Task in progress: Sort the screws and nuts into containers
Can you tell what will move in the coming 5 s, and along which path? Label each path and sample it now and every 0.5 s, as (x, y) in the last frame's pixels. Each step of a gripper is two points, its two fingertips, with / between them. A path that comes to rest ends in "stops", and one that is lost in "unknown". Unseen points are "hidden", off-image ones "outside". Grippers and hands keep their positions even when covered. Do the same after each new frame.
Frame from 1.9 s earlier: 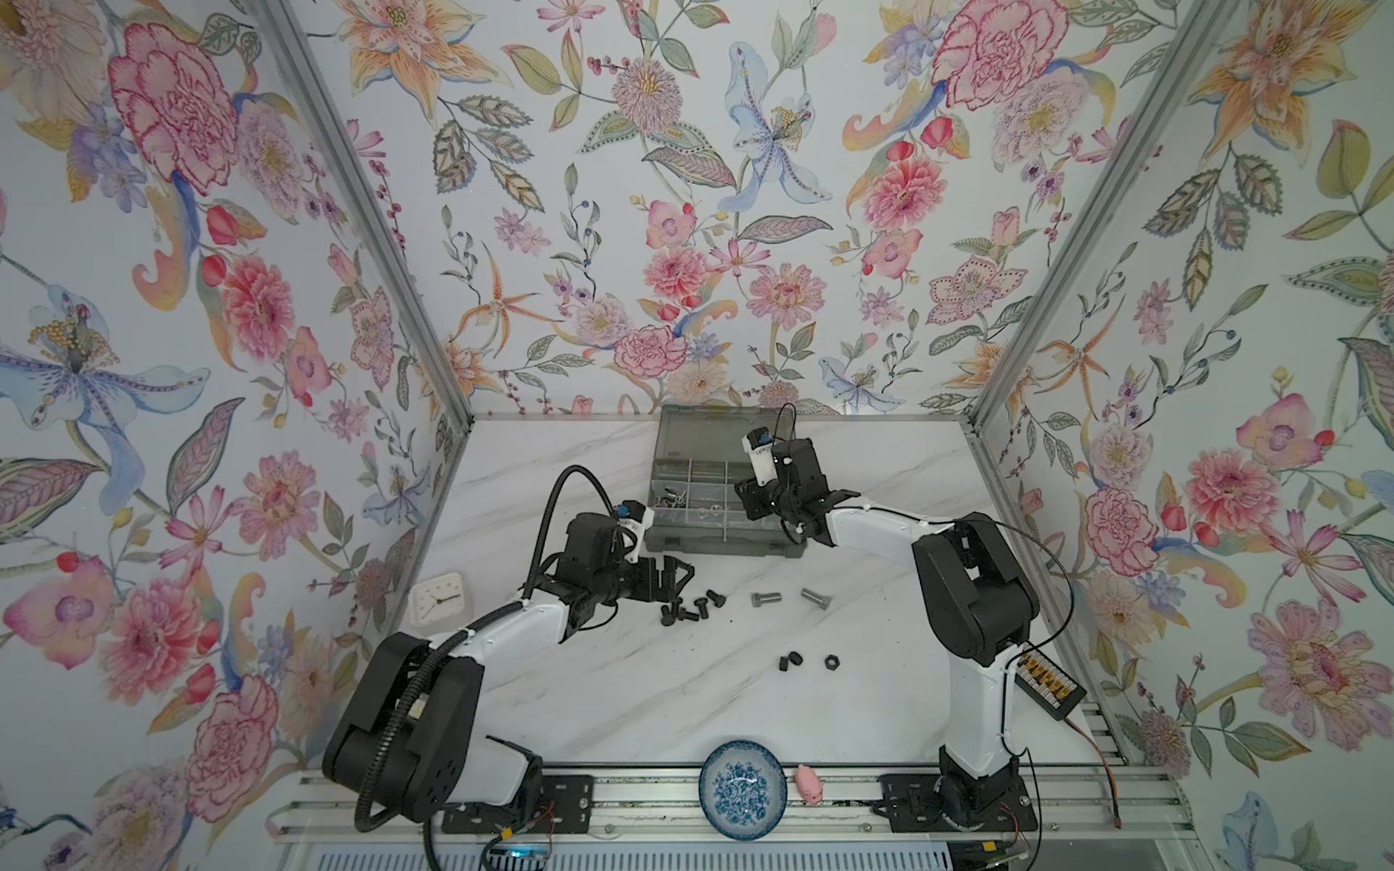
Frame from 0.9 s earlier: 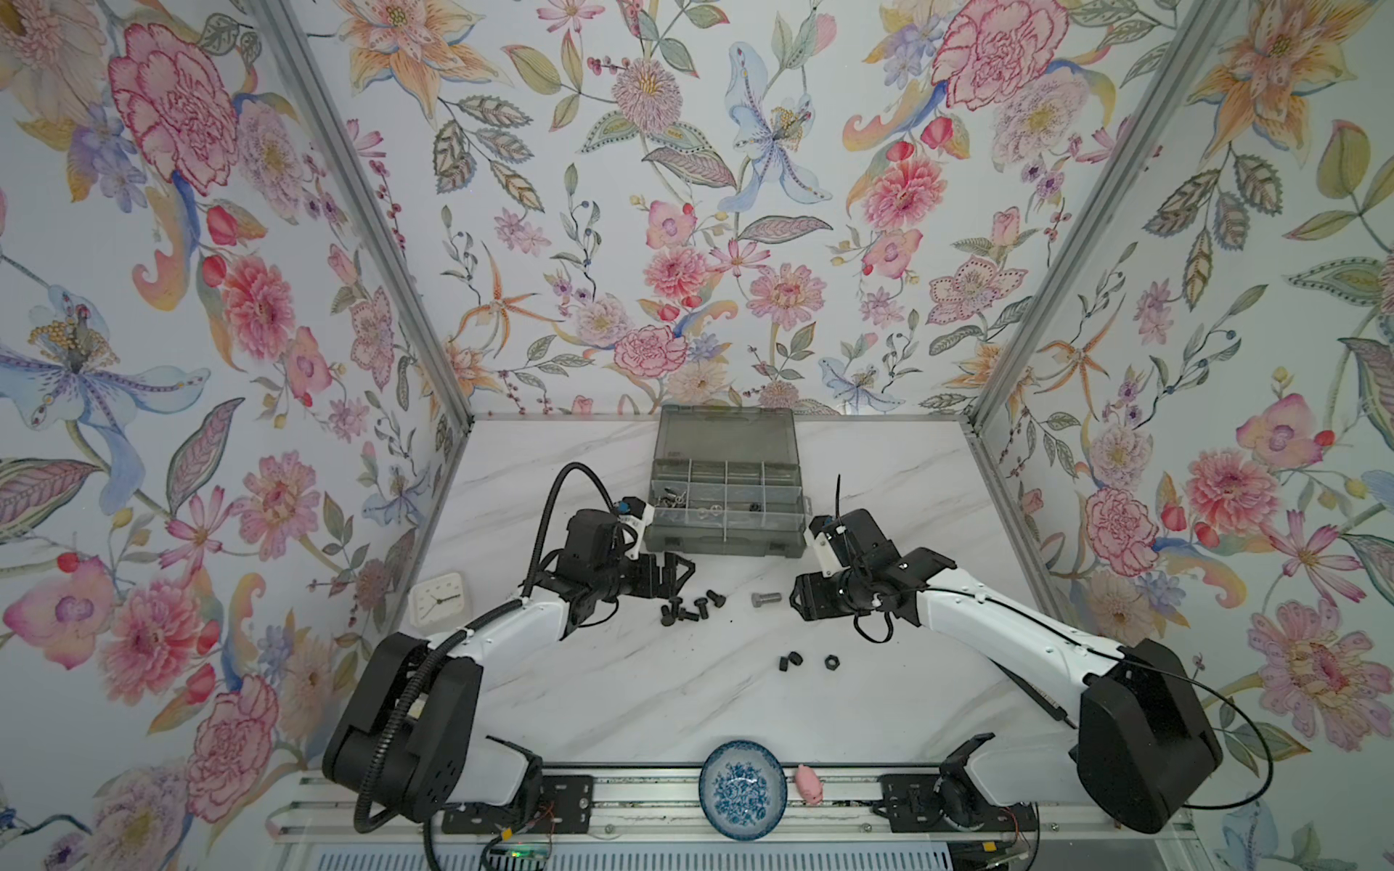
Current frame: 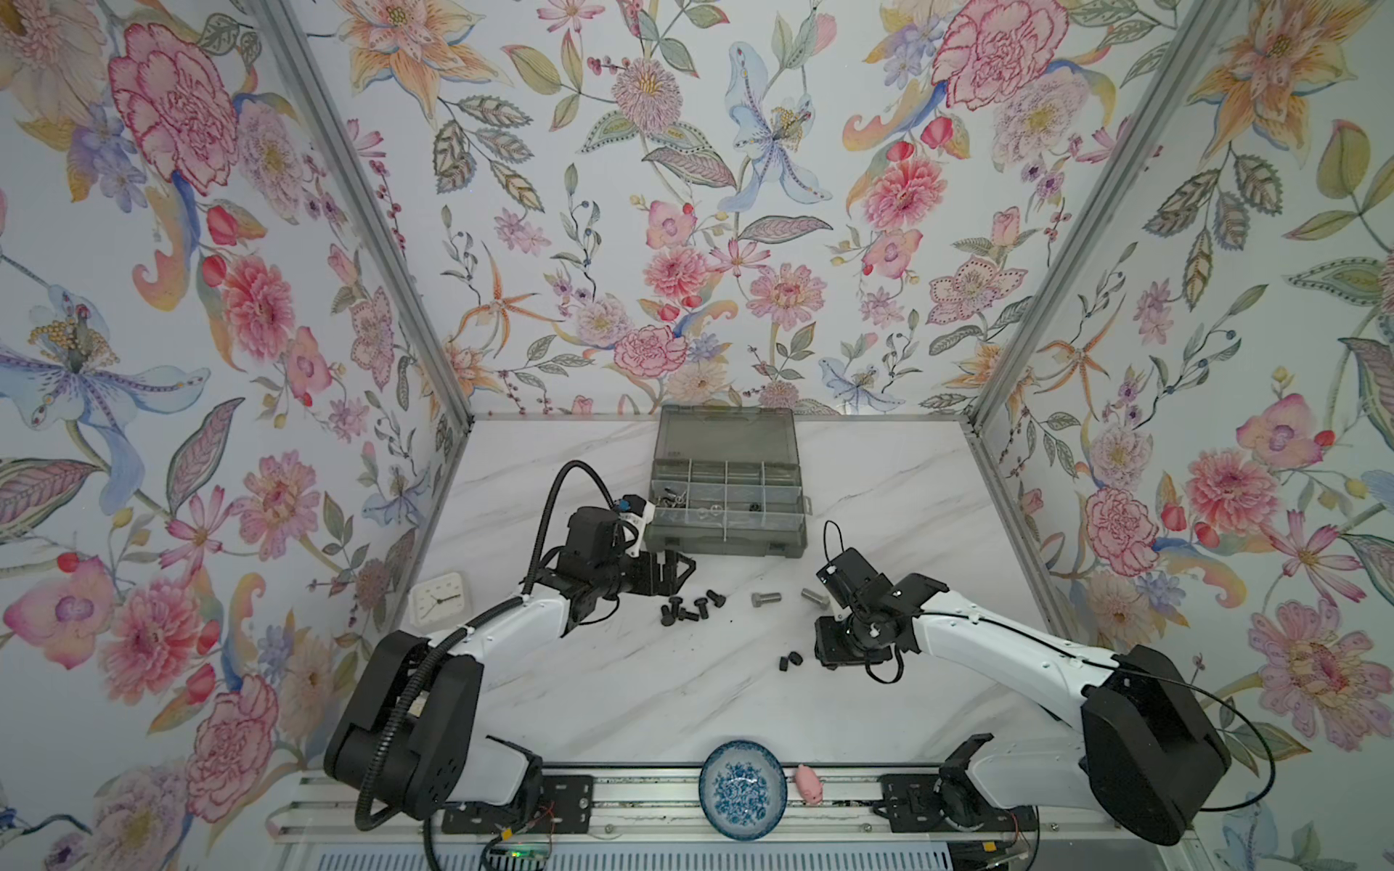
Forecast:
robot's right gripper: (817, 654)/(843, 653) (822, 660)/(846, 659) (826, 666)/(845, 665) (825, 663)/(838, 661) (822, 644)/(831, 644) (790, 524)/(798, 522) (748, 477)/(755, 475) (740, 485)/(747, 483) (741, 490)/(748, 489) stops

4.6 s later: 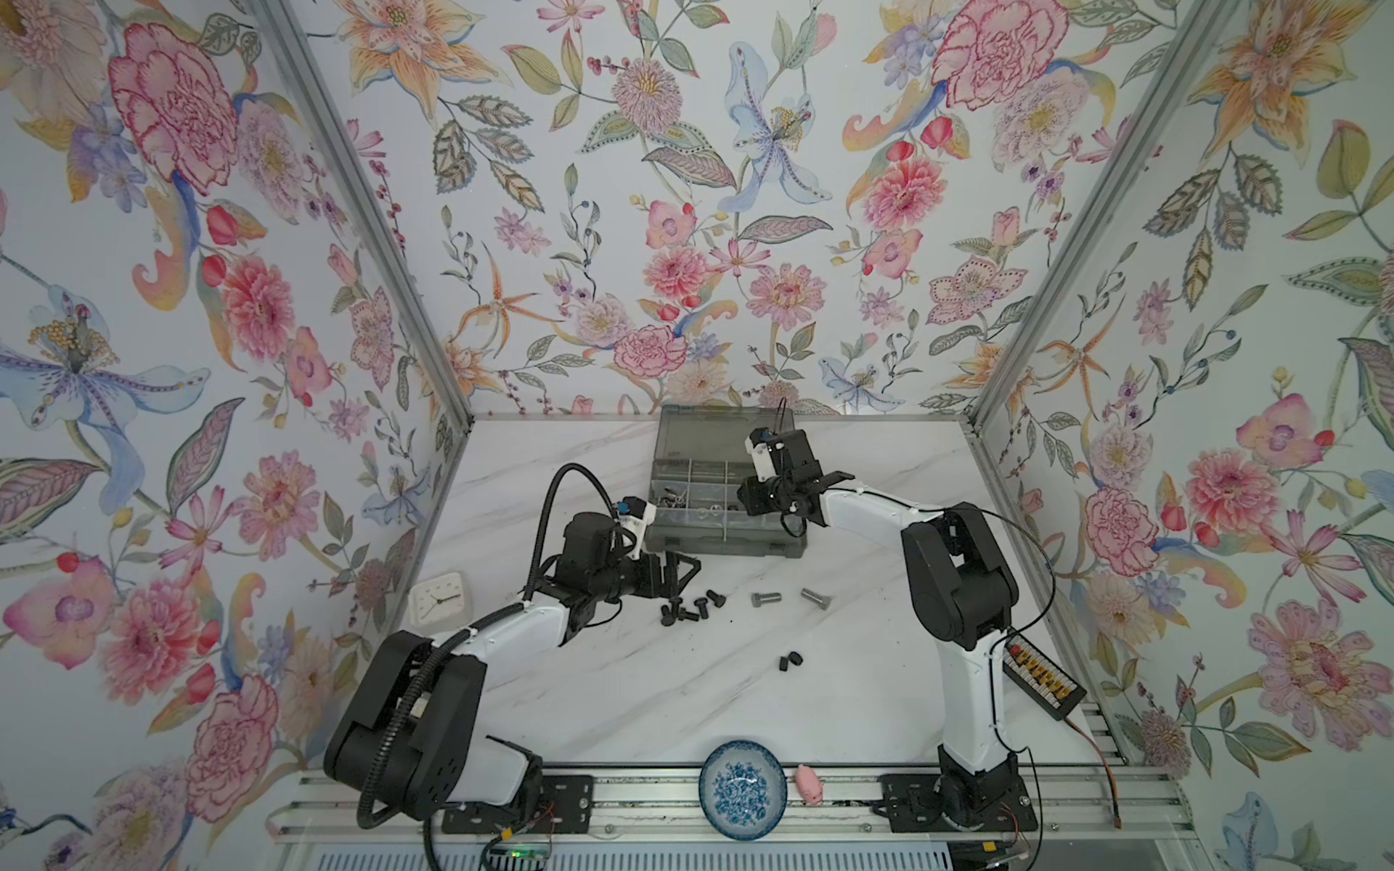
robot's right gripper: (738, 494)/(752, 491) (742, 492)/(763, 487) (770, 576)/(798, 571) (783, 643)/(811, 636) (795, 667)/(822, 660) (794, 665)/(816, 657) (791, 664)/(808, 657) (790, 663)/(803, 657) (792, 659)/(797, 657) (769, 560)/(773, 559) (752, 483)/(756, 482)

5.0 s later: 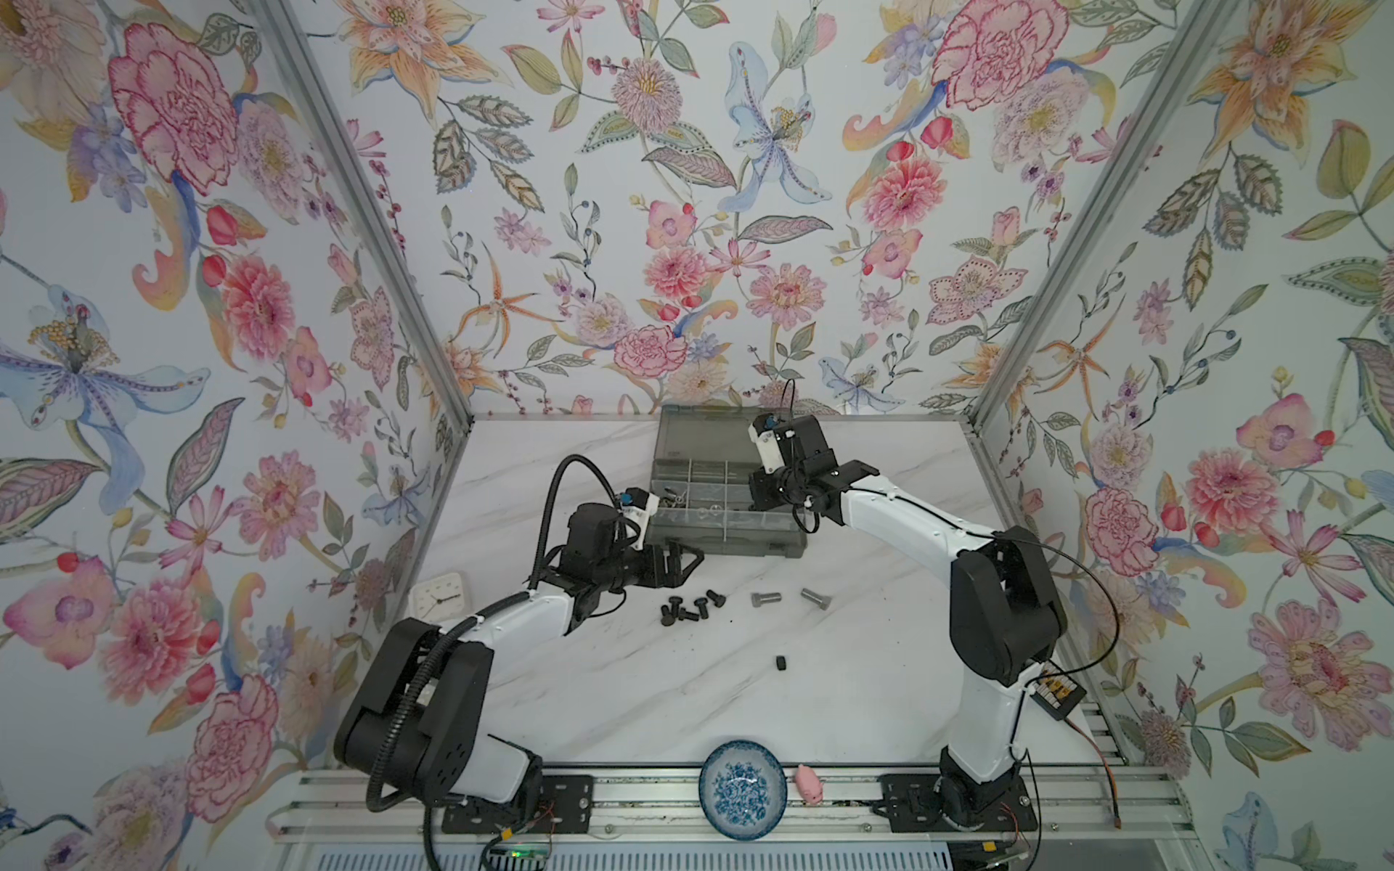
robot's right gripper: (752, 483)/(756, 482) (744, 492)/(747, 491) (745, 496)/(749, 495) (740, 500)/(754, 496) (743, 484)/(764, 479) (765, 561)/(794, 556) (769, 636)/(798, 632) (766, 657)/(792, 652) (770, 663)/(788, 660) (779, 663)/(784, 662) (770, 569)/(774, 568)

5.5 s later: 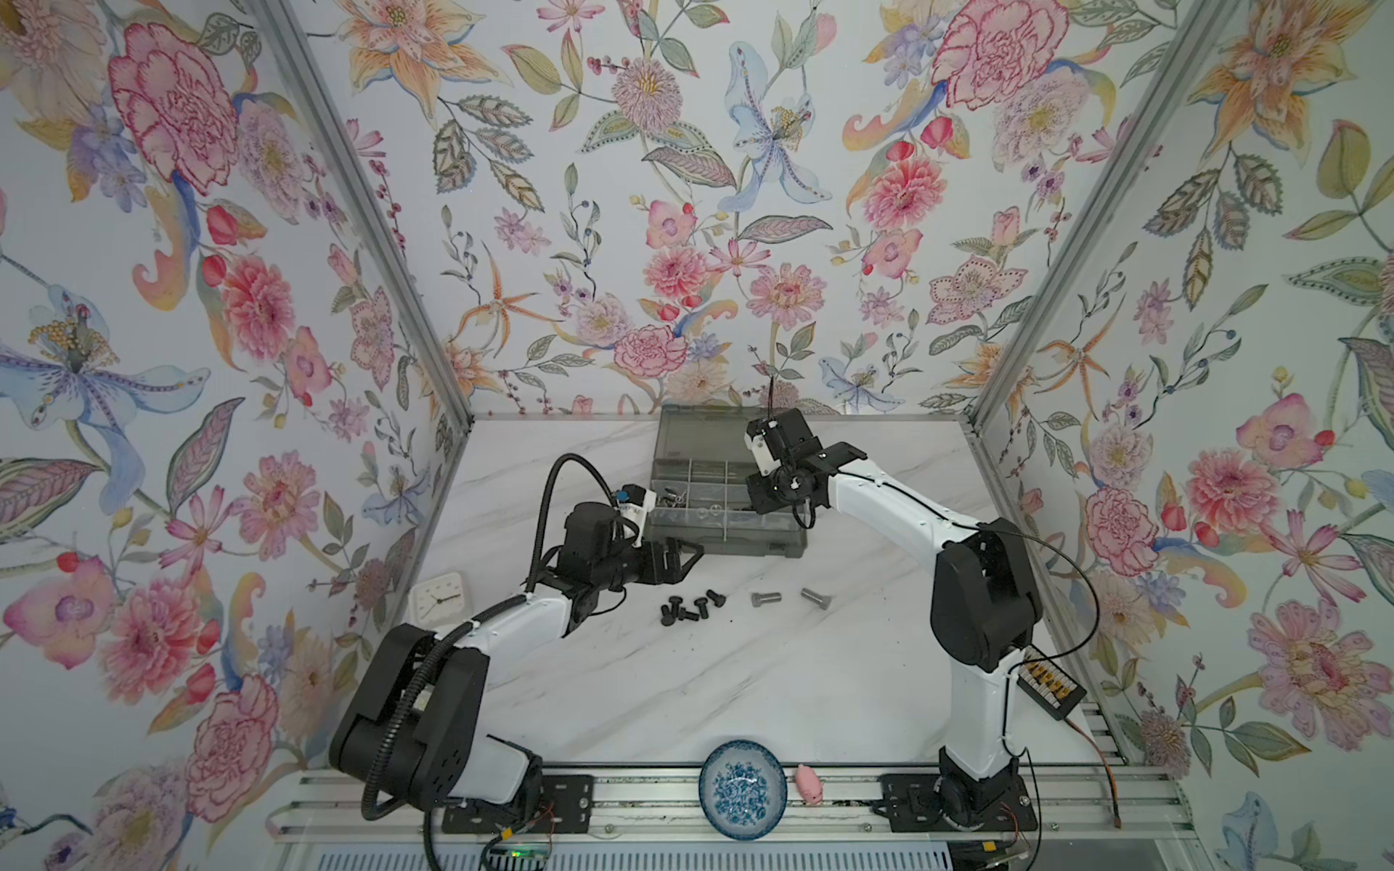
robot's left gripper: (664, 548)/(702, 550) (664, 551)/(701, 552) (665, 552)/(702, 554) (657, 560)/(696, 560) (648, 567)/(689, 567) (648, 567)/(690, 567) (648, 568)/(689, 568) (641, 571)/(684, 571) (638, 568)/(681, 567) (630, 569)/(672, 567) (627, 571)/(669, 568)
robot's right gripper: (758, 493)/(762, 492) (747, 494)/(750, 493) (742, 500)/(753, 496) (740, 491)/(759, 485) (753, 511)/(775, 501) (729, 578)/(749, 561) (726, 599)/(746, 580) (736, 610)/(755, 591) (735, 605)/(755, 587) (717, 607)/(733, 592) (715, 610)/(728, 598)

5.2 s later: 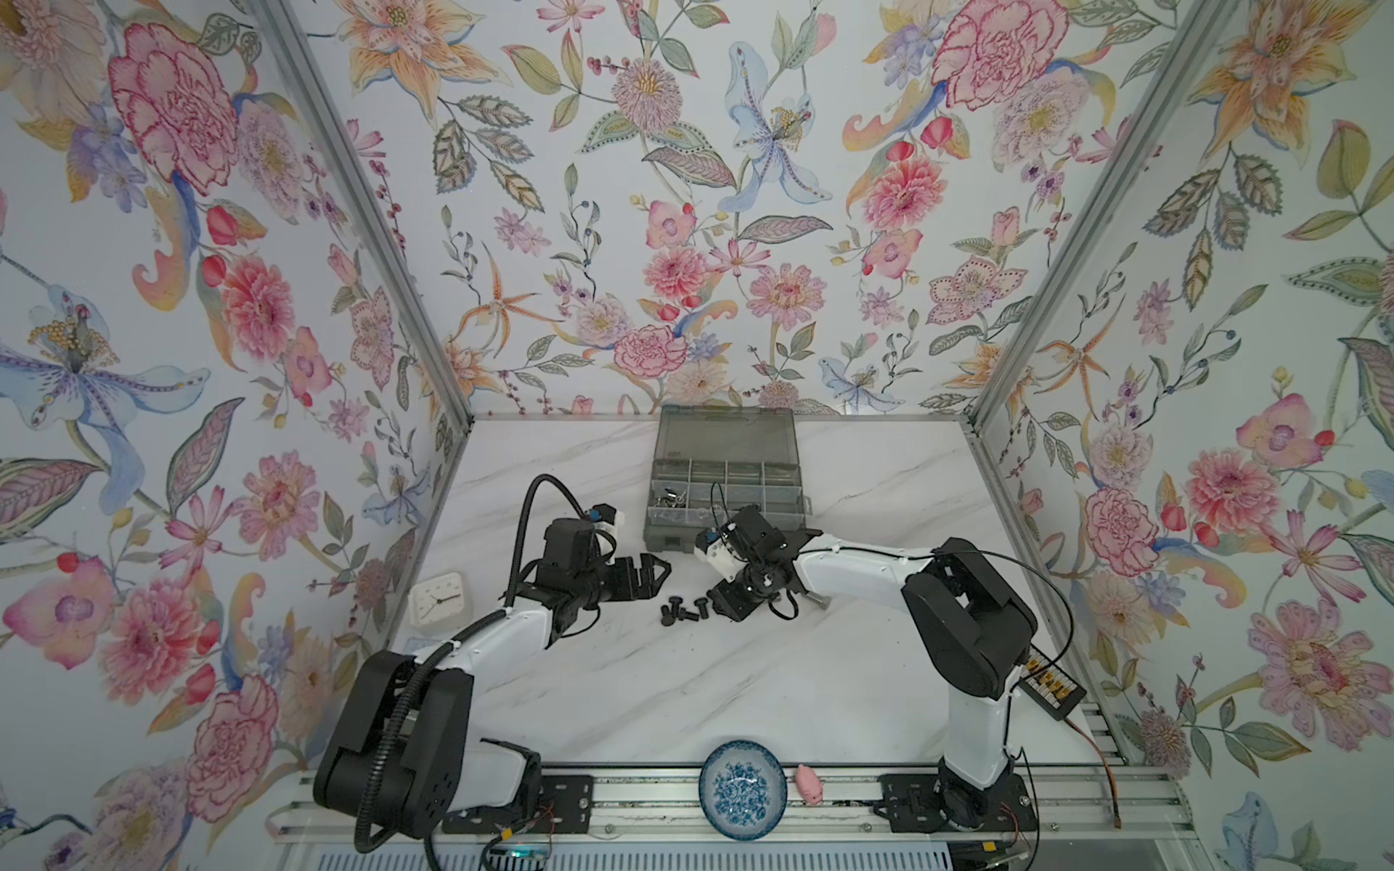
black bolt: (717, 599) (717, 599) (717, 579) (719, 549) hidden hidden (714, 533) stops
robot's left gripper: (627, 571)/(669, 569) (627, 571)/(669, 569) (627, 571)/(669, 569) (622, 569)/(664, 566) (619, 569)/(661, 565) (616, 586)/(660, 581) (624, 604)/(670, 604) (630, 615)/(669, 617) (638, 614)/(672, 617) (647, 618)/(677, 622) (641, 620)/(666, 624)
robot's right gripper: (715, 610)/(727, 599) (714, 605)/(722, 598) (716, 596)/(724, 590) (711, 525)/(718, 519) (702, 530)/(709, 524) (702, 530)/(713, 522) (703, 518)/(720, 505) (721, 524)/(738, 511) (725, 530)/(743, 518) stops

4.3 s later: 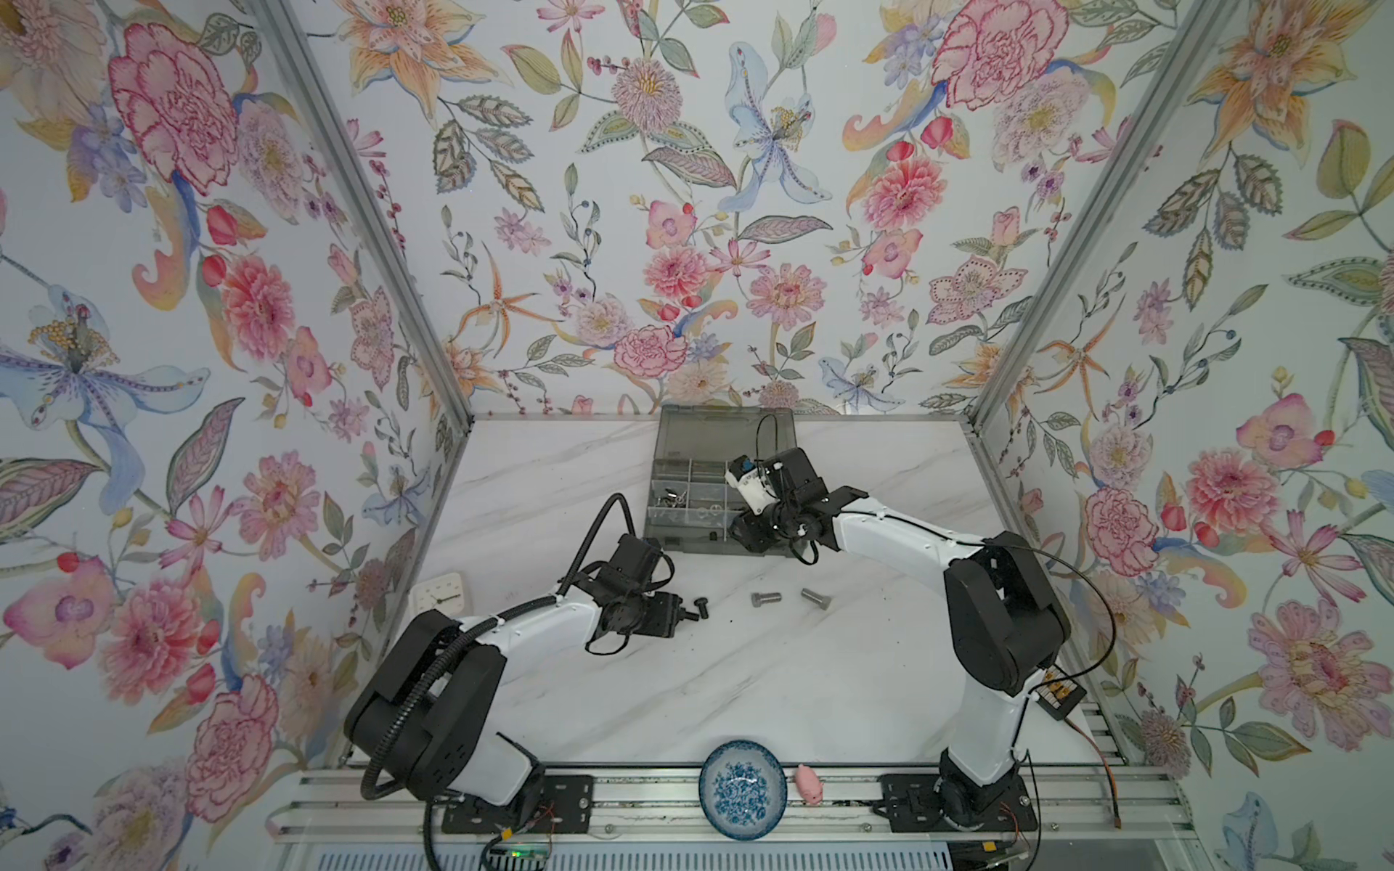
robot's left gripper: (646, 616)/(679, 619) (642, 620)/(669, 624) (644, 618)/(668, 621) (648, 616)/(672, 618) (641, 616)/(664, 618) (633, 616)/(654, 618) (639, 610)/(655, 611) (641, 605)/(654, 606) (645, 514)/(658, 514) (661, 525)/(673, 525) (657, 520)/(668, 520)

